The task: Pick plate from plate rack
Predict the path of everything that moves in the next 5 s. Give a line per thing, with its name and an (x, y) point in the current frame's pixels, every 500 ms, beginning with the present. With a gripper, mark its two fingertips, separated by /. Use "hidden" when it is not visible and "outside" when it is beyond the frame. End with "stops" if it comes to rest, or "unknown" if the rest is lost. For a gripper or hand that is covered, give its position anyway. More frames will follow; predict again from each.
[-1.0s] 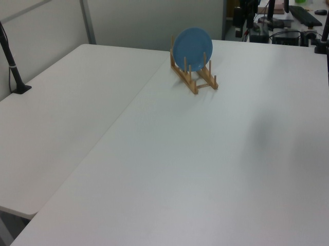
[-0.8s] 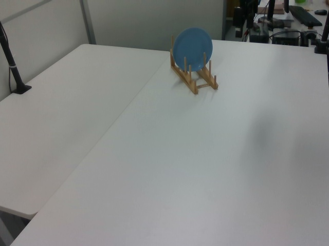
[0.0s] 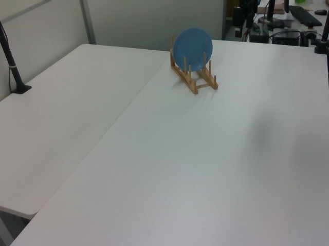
blue plate: (193, 49) (193, 49) (193, 49) (193, 49) (193, 49) (193, 49) (192, 42) (190, 28) (183, 26) (188, 55) (214, 93)
gripper: (248, 28)/(238, 37) (231, 21)/(220, 28) (216, 18)/(204, 27) (210, 19)/(201, 27) (209, 26)/(203, 33) (206, 30)/(203, 34) (206, 28)/(206, 29) (207, 12)/(207, 13) (199, 14)/(198, 14) (202, 42)/(202, 42) (222, 75)/(222, 76)

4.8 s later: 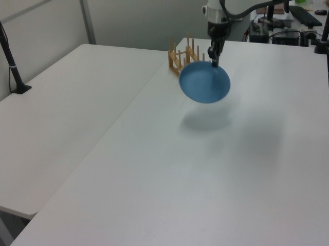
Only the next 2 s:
blue plate: (205, 82) (231, 115) (235, 123) stops
gripper: (216, 66)/(215, 66) (229, 98)/(230, 98) (229, 100)/(230, 104) (232, 57)/(229, 68) (246, 25)/(240, 36)

